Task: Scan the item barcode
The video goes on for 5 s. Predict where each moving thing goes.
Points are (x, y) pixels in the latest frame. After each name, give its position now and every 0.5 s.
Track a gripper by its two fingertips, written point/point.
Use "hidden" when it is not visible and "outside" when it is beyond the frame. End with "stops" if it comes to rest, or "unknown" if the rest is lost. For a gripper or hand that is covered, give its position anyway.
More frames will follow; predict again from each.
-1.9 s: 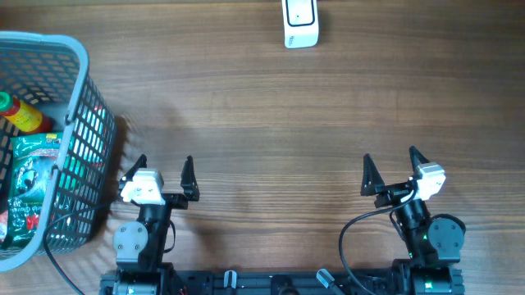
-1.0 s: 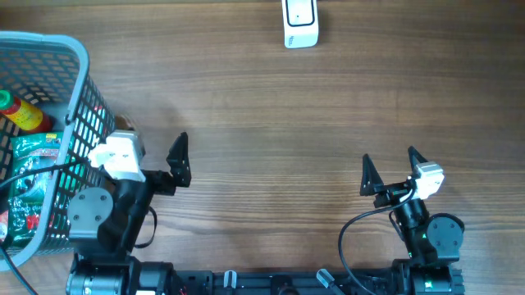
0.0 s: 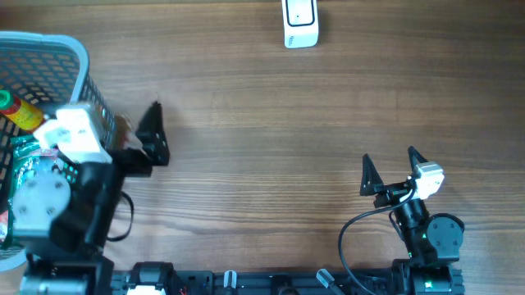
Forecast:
robot's left gripper: (98, 102)/(156, 101) (88, 116)/(145, 104) (0, 147)/(34, 99) (19, 204)/(21, 156) (59, 192)/(70, 152) (85, 204)/(96, 168) (26, 163)/(36, 129) (125, 95)/(151, 68) (226, 146)/(252, 133) (273, 152)/(293, 132) (256, 141)/(290, 117)

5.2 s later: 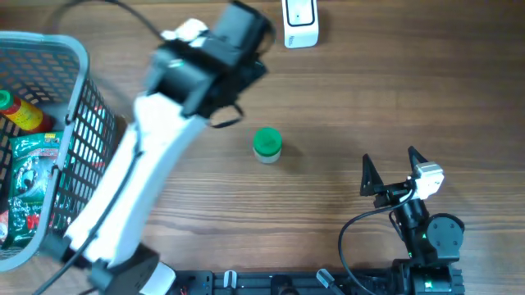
red sauce bottle with yellow label and green cap: (23, 114) hidden (23, 114) (23, 114) (23, 114) (24, 114) (25, 113) (25, 107) (34, 77) (111, 81) (220, 108)
robot's left gripper: (203, 97)/(244, 66) outside outside outside/(14, 81) (1, 107)/(17, 87) outside outside/(19, 87) (9, 105)/(18, 94) outside (141, 76)/(155, 69) (225, 93)/(241, 90)

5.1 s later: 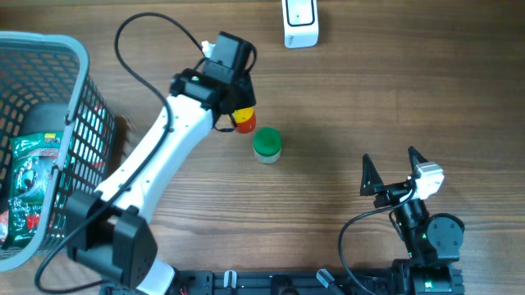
red sauce bottle with yellow label and green cap: (242, 114) hidden hidden hidden (241, 128) (241, 128) (241, 128) (241, 128) (241, 128) (241, 128) hidden
light teal wipes packet: (85, 146) (85, 146) (85, 146) (85, 146) (85, 146) (85, 146) (85, 146) (96, 129) (110, 107) (154, 95) (288, 117)
robot's left gripper: (228, 95)/(243, 91) (224, 113)/(237, 105) (217, 125)/(250, 103) (111, 105)/(152, 68) outside (16, 162)/(23, 115) (77, 162)/(80, 123) (89, 148)/(89, 147) (26, 128)/(26, 128) (143, 108)/(143, 108) (289, 114)/(289, 114)

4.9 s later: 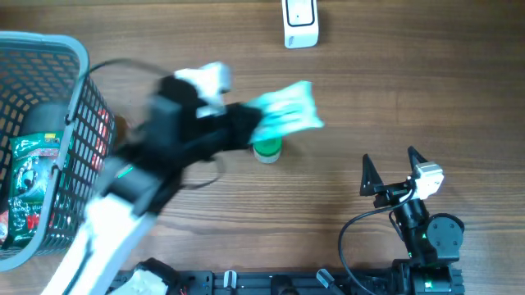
light teal wipes packet: (283, 112) (308, 135) (311, 143) stops
dark green 3M gloves bag: (39, 188) (39, 188) (39, 188) (39, 188) (39, 188) (39, 188) (39, 188) (40, 188) (42, 185) (42, 166) (21, 109)
robot's left gripper: (259, 114)/(259, 114) (302, 139)/(302, 139) (302, 147)/(308, 143) (210, 99)/(231, 84) outside outside/(30, 148) (13, 178)/(59, 166) outside/(40, 167) (17, 185)/(56, 170) (40, 162)/(40, 162) outside

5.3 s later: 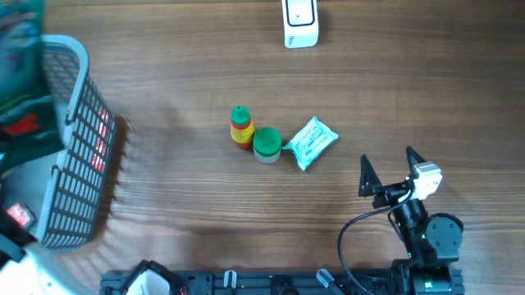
dark green 3M gloves bag: (8, 75) (204, 79) (328, 96) (353, 116) (358, 137) (359, 143) stops
robot's left gripper: outside (187, 66)/(188, 66) (335, 70)/(335, 70) (366, 114)/(367, 114) (355, 88)/(365, 92) (206, 39)/(242, 44) outside/(23, 98) outside/(7, 186) outside/(11, 188) (2, 238)/(26, 202) (11, 228)/(29, 200)

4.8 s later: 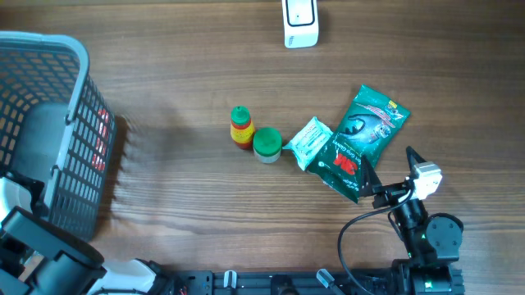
small jar with green lid: (267, 145) (267, 145) (267, 145) (267, 145) hidden (279, 114) (273, 116) stops
small red and white pack: hidden hidden hidden (132, 92) hidden hidden hidden (287, 170) stops
robot's left gripper: (4, 231)/(24, 198) (18, 214)/(19, 213) outside (158, 87)/(159, 87) (264, 161)/(265, 161) (291, 167)/(299, 167) (280, 138)/(308, 139) (60, 80)/(117, 52) outside/(25, 94) (19, 136)/(62, 123) (46, 134)/(82, 130)

